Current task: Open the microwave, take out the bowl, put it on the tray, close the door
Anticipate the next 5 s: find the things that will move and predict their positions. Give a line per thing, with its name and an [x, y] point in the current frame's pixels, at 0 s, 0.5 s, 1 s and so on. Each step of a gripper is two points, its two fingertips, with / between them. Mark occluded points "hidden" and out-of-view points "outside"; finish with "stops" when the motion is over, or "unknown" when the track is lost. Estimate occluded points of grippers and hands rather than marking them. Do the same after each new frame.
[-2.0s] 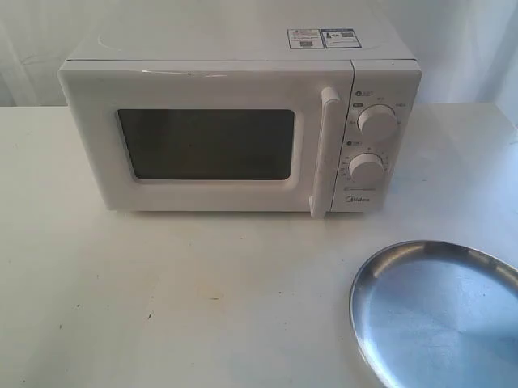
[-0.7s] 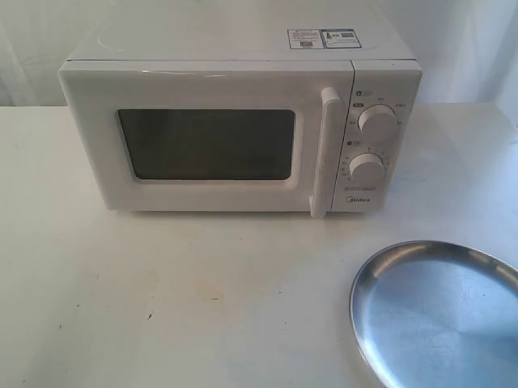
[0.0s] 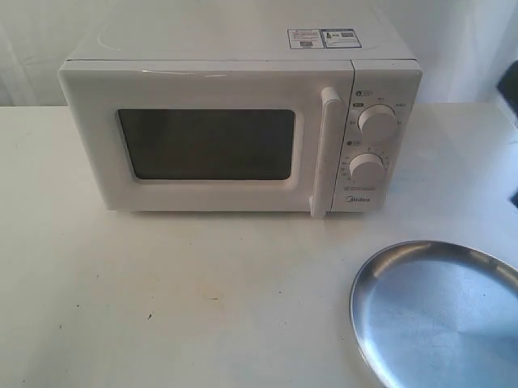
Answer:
white microwave door: [210, 139] [210, 139] [210, 139] [210, 139] [210, 139] [210, 139] [205, 162] [202, 170] [208, 156] [209, 154] [200, 168]
robot's right gripper: [496, 74]/[496, 74] [351, 156]/[351, 156] [347, 161]/[347, 161] [315, 172]/[336, 152] [312, 156]/[327, 143] [307, 159]/[316, 150] [290, 212]/[293, 197] [294, 244]/[300, 215] [329, 206]/[344, 195] [382, 143]/[382, 143] [350, 114]/[350, 114]

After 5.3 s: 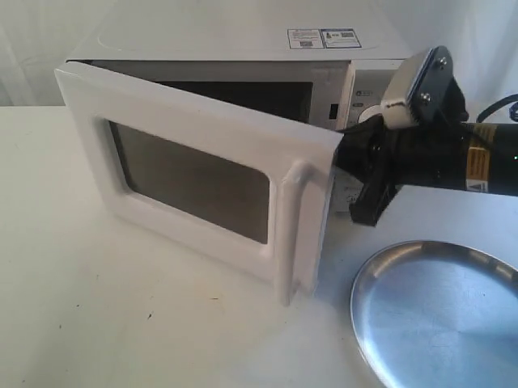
white microwave door: [195, 176] [135, 203] [75, 231] [54, 236] stops
cream ceramic bowl: hidden hidden [214, 140] [214, 140] [214, 140] [225, 130] hidden [407, 257] [445, 288] [476, 314] [479, 318]
robot's right gripper: [310, 148]/[310, 148] [250, 209]/[250, 209] [233, 164]/[233, 164] [205, 167]/[225, 134] [209, 172]/[225, 141] [211, 157]/[213, 153] [191, 157]/[193, 154] [340, 251]/[344, 248] [434, 321]/[438, 318] [426, 322]/[438, 315] [381, 266]/[389, 262]

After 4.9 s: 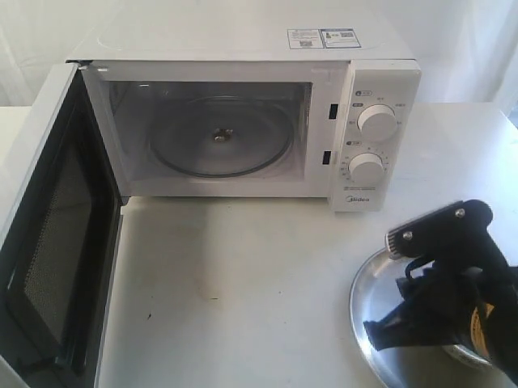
white microwave door: [51, 236] [51, 236] [124, 211] [185, 186] [199, 160] [210, 139] stops
robot's right gripper: [400, 290]/[427, 279] [165, 92]/[165, 92] outside [271, 55]/[271, 55] [268, 27]/[268, 27] [183, 90]/[183, 90] [311, 94]/[311, 94] outside outside outside outside

